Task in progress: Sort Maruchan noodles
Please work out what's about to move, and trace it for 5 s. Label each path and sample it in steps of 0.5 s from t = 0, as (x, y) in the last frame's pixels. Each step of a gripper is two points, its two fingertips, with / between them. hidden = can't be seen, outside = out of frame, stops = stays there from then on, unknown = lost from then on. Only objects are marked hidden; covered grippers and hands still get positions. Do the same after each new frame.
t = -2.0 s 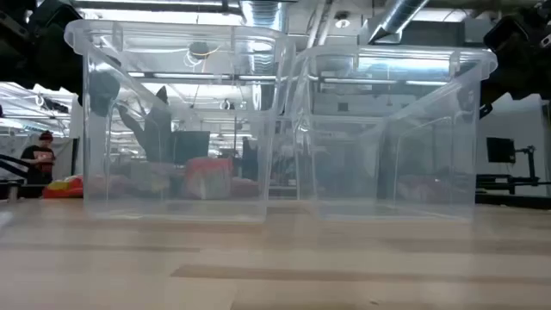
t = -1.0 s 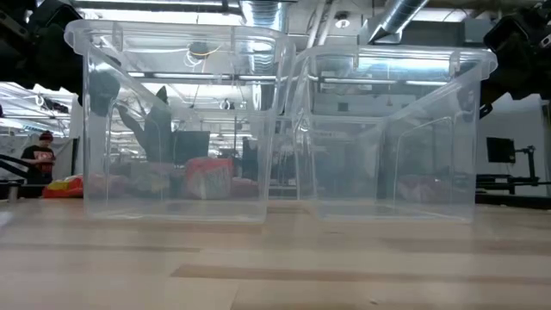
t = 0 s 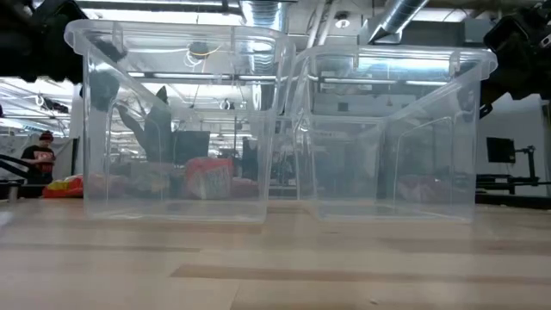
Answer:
robot's left gripper: (127, 46)/(127, 46) (146, 39)/(149, 32) (89, 125)/(114, 119) (96, 137)/(121, 134) (97, 134)/(121, 129) (96, 137)/(120, 132) (95, 168)/(119, 171) (103, 178)/(104, 178) (118, 113)/(118, 113) (107, 130)/(116, 128) (98, 159)/(126, 160)

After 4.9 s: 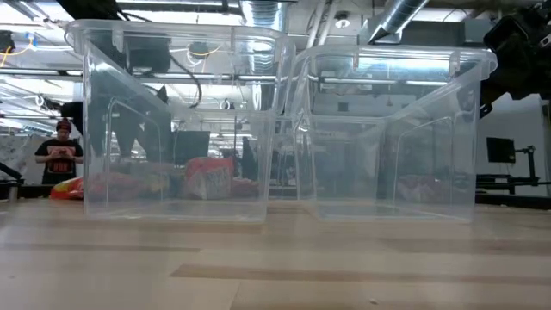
orange and yellow noodle packet: (96, 186) (96, 186) (100, 183) (181, 110) (272, 86) (312, 169) (312, 180) stops
robot's left gripper: (101, 155)/(127, 155) (95, 179)/(125, 184) (110, 177)/(112, 177) (164, 80)/(165, 80) (278, 74)/(279, 73) (300, 89)/(312, 78) outside outside outside outside outside
robot's right gripper: (449, 74)/(446, 77) (449, 74)/(446, 78) (449, 74)/(446, 77) (449, 74)/(446, 78) (449, 74)/(446, 78) (449, 74)/(446, 78) (442, 29)/(439, 34) outside outside outside outside

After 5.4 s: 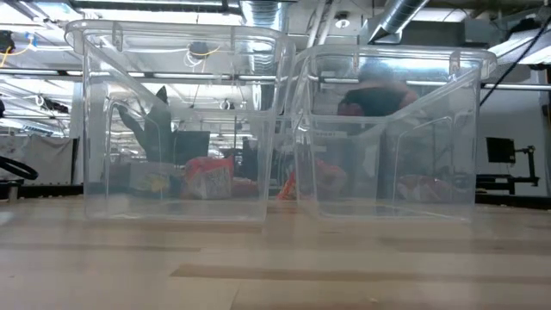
red-orange noodle packet: hidden hidden (325, 148) (324, 156) (324, 160) stops
red and white noodle packet: (208, 178) (208, 178) (208, 178) (208, 178) (208, 178) (211, 181) (217, 137) (253, 139) (291, 163) stops
robot's left gripper: outside outside outside (205, 23)/(217, 1) (196, 152)/(215, 144) (202, 177)/(212, 176) (216, 129)/(216, 129) (272, 78)/(272, 78) (306, 99)/(315, 91) (269, 11)/outside outside
robot's right gripper: outside outside (327, 85)/(331, 90) (337, 33)/(350, 57) (349, 26)/(362, 50) (345, 32)/(359, 57) (347, 27)/(360, 52) (341, 15)/(353, 42) (347, 12)/(358, 38) (412, 97)/(437, 104) (415, 161)/(443, 166)

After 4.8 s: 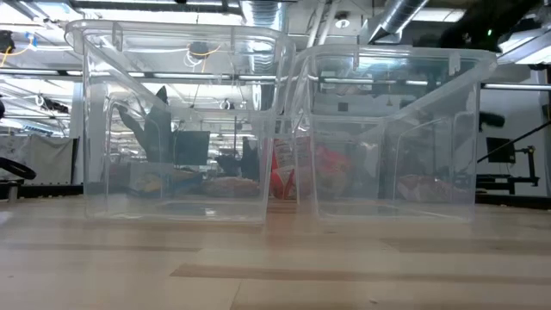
maroon noodle packet: (429, 189) (427, 189) (415, 150) (385, 39) (385, 26) (392, 56) (395, 156) (397, 180) stops
robot's left gripper: outside outside outside outside outside outside outside outside (227, 95)/(242, 85) (231, 131)/(241, 127) (227, 152)/(225, 149)
robot's right gripper: (420, 146)/(447, 151) (420, 182)/(447, 184) (423, 140)/(424, 140) (390, 10)/(390, 12) (403, 29)/(403, 30) (397, 35)/(396, 37) (387, 49)/(388, 56) (368, 0)/(375, 30) (363, 1)/(375, 24) (369, 12)/(381, 32) (361, 14)/(375, 35)

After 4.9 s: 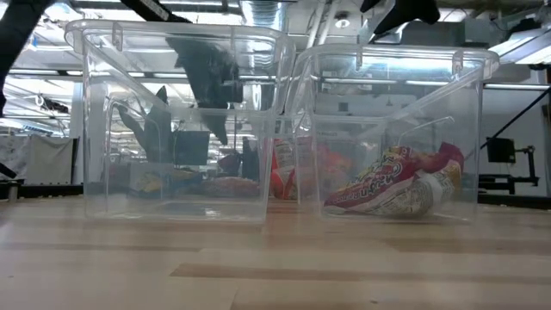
maroon noodle packet: (231, 188) (231, 187) (231, 186) (228, 146) (250, 62) (321, 12) (377, 56) (368, 163) stops
robot's left gripper: (227, 144)/(227, 141) (224, 171)/(221, 171) (220, 187)/(218, 188) (224, 147)/(224, 147) (230, 62)/(230, 62) outside (352, 26)/(354, 22) (302, 20)/outside outside outside outside
robot's right gripper: (363, 13)/(377, 34) (354, 26)/(372, 46) (354, 26)/(372, 46) (354, 25)/(371, 46) (360, 15)/(375, 34) outside/(395, 11) outside outside outside stops

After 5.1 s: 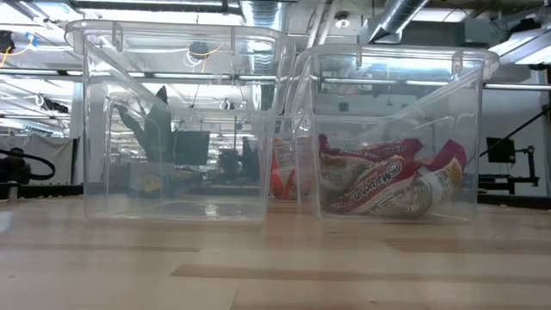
maroon noodle packet: hidden hidden hidden hidden hidden hidden (372, 22) (359, 71) (344, 132) (337, 157) (337, 157)
robot's left gripper: outside outside outside outside outside outside (338, 23)/(338, 22) (327, 32)/(337, 16) outside outside outside

